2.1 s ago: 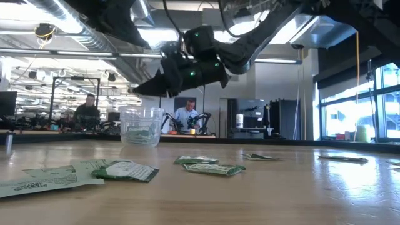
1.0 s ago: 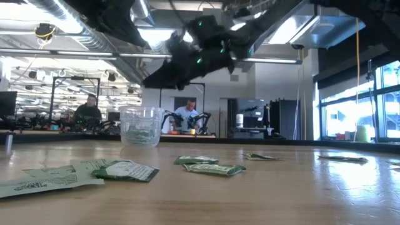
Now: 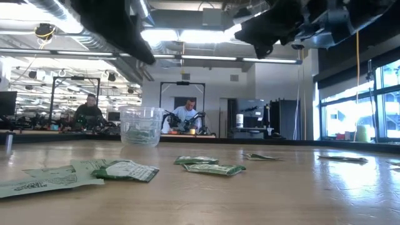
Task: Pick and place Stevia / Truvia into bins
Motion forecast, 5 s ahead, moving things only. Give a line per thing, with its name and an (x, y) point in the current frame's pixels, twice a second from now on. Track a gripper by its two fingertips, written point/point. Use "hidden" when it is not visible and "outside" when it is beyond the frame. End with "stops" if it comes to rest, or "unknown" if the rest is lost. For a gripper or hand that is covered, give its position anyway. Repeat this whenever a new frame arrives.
green and white Truvia packet: (126, 171) (126, 171) (126, 171) (134, 167) (143, 167) (147, 168) (149, 168) stops
pale green Stevia packet: (97, 167) (97, 167) (97, 167) (98, 167) (95, 164) (116, 111) (112, 126) (108, 136) (104, 147) stops
pale green Stevia packet: (60, 171) (60, 171) (60, 171) (63, 171) (64, 166) (99, 124) (97, 137) (89, 143) (82, 150) stops
robot's left gripper: (153, 62)/(150, 59) (121, 120)/(110, 118) (116, 136)/(103, 136) (112, 168)/(100, 171) (97, 160)/(97, 160) (122, 93)/(122, 93) (110, 117)/(110, 117) (98, 148)/(97, 148) (105, 144)/(103, 145) (117, 135)/(113, 136) (115, 143)/(111, 144)
robot's right gripper: (241, 28)/(236, 36) (246, 38)/(240, 46) (243, 44)/(238, 50) (243, 44)/(238, 51) (243, 44)/(238, 51) (244, 48)/(240, 54) (243, 56)/(238, 62) stops

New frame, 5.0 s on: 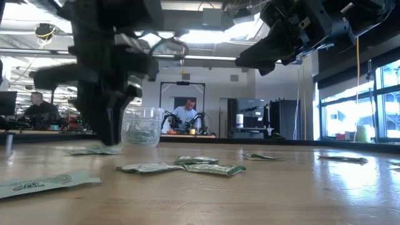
pale green Stevia packet: (104, 149) (107, 149) (130, 106) (142, 104) (142, 125) (140, 131) stops
pale green Stevia packet: (80, 151) (80, 151) (70, 150) (66, 150) stops
robot's left gripper: (115, 143)/(111, 144) (109, 156)/(108, 157) (129, 104)/(129, 105) (150, 97)/(150, 97) (152, 105)/(152, 105) (126, 75)/(124, 73) (93, 107)/(90, 105) (84, 131)/(81, 131) (74, 151)/(70, 152) (72, 150)/(72, 150) (70, 151)/(67, 151)

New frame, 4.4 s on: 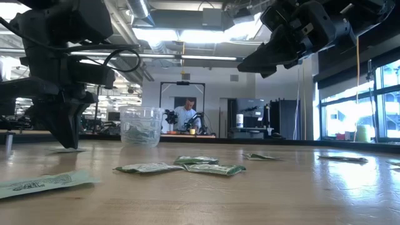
pale green Stevia packet: (66, 150) (66, 150) (65, 151) (93, 126) (121, 101) (139, 108) (141, 124) (141, 129) stops
robot's left gripper: (72, 150)/(72, 150) (71, 151)/(69, 151) (69, 151)/(67, 152) (66, 150)/(66, 150) (126, 101)/(126, 101) (145, 100)/(145, 100) (143, 108)/(144, 108) (154, 73)/(155, 73) (155, 68)/(156, 67) stops
robot's right gripper: (243, 64)/(238, 69) (244, 64)/(239, 69) (244, 64)/(239, 69) (244, 64)/(239, 69) (244, 65)/(238, 69) (244, 65)/(238, 69) (244, 64)/(239, 69) (250, 74)/(244, 78) (269, 94)/(260, 98) (260, 149)/(255, 149) (256, 156)/(255, 155)

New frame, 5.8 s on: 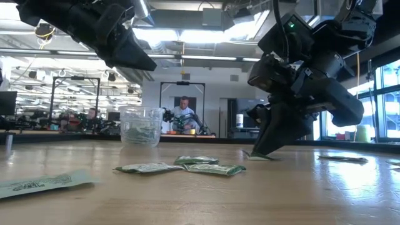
green and white Truvia packet: (259, 156) (251, 144) (206, 66) (201, 59) (195, 52) (194, 49) (193, 46) (193, 42) (192, 43) (184, 51) (160, 72)
robot's left gripper: (155, 69)/(156, 67) (155, 69)/(156, 68) (172, 59)/(170, 59) (188, 55)/(184, 62) (182, 42)/(177, 54) (183, 35)/(179, 47) (182, 36)/(180, 43) (181, 39)/(180, 42) (181, 40)/(181, 41) (177, 44)/(177, 44) (157, 74)/(157, 74)
robot's right gripper: (261, 160)/(260, 160) (250, 146)/(250, 146) (202, 65)/(202, 66) (192, 45)/(191, 46) (191, 48)/(191, 49) (190, 47)/(190, 47) (188, 41)/(188, 42) (187, 39)/(187, 39) (187, 39)/(187, 39) (196, 26)/(192, 34) (203, 48)/(198, 56)

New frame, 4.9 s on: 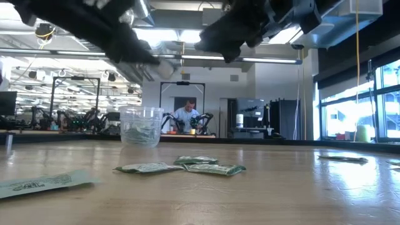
green and white Truvia packet: (162, 67) (151, 91) (143, 107) (142, 115) (142, 122) stops
green and white Truvia packet: (196, 161) (196, 161) (196, 161) (196, 161) (196, 161) (199, 159) (199, 157) (195, 132) (189, 91) (183, 51) (177, 45)
robot's left gripper: (160, 61)/(160, 61) (149, 96)/(149, 96) (143, 102)/(143, 103) (149, 88)/(150, 90) (160, 65)/(161, 63) (160, 65)/(160, 64) (160, 66)/(160, 64) (165, 54)/(164, 55) (167, 37)/(161, 44) (175, 55)/(167, 65) (174, 38)/(166, 46)
robot's right gripper: (202, 39)/(197, 48) (205, 69)/(199, 75) (206, 72)/(200, 78) (213, 75)/(204, 82) (210, 141)/(203, 141) (216, 159)/(212, 158) (218, 163)/(218, 163) (220, 140)/(220, 140) (207, 92)/(207, 92) (196, 63)/(196, 63) (189, 56)/(189, 56)

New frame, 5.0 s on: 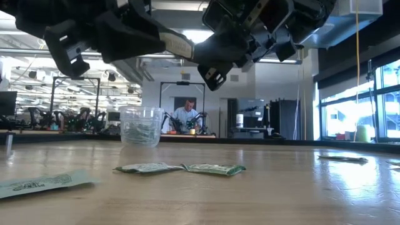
green and white Truvia packet: (177, 45) (176, 49) (176, 50) (169, 65) (142, 98) (139, 115) stops
green and white Truvia packet: (214, 169) (214, 169) (214, 169) (214, 169) (214, 169) (214, 169) (214, 169) (214, 169) (214, 169) (212, 168) (204, 164)
robot's left gripper: (174, 38)/(166, 46) (169, 37)/(165, 40) (170, 42)/(170, 42) (168, 52)/(168, 52) (142, 93)/(142, 93) (142, 98)/(142, 99) (152, 84)/(152, 85) (157, 44)/(156, 42) stops
robot's right gripper: (189, 56)/(189, 56) (188, 58)/(188, 58) (188, 58)/(188, 59) (192, 90)/(189, 97) (193, 88)/(189, 95) (196, 86)/(190, 93) (210, 78)/(197, 86) (196, 95)/(186, 97) (213, 141)/(202, 141) (213, 163)/(204, 161) (214, 184)/(208, 181)

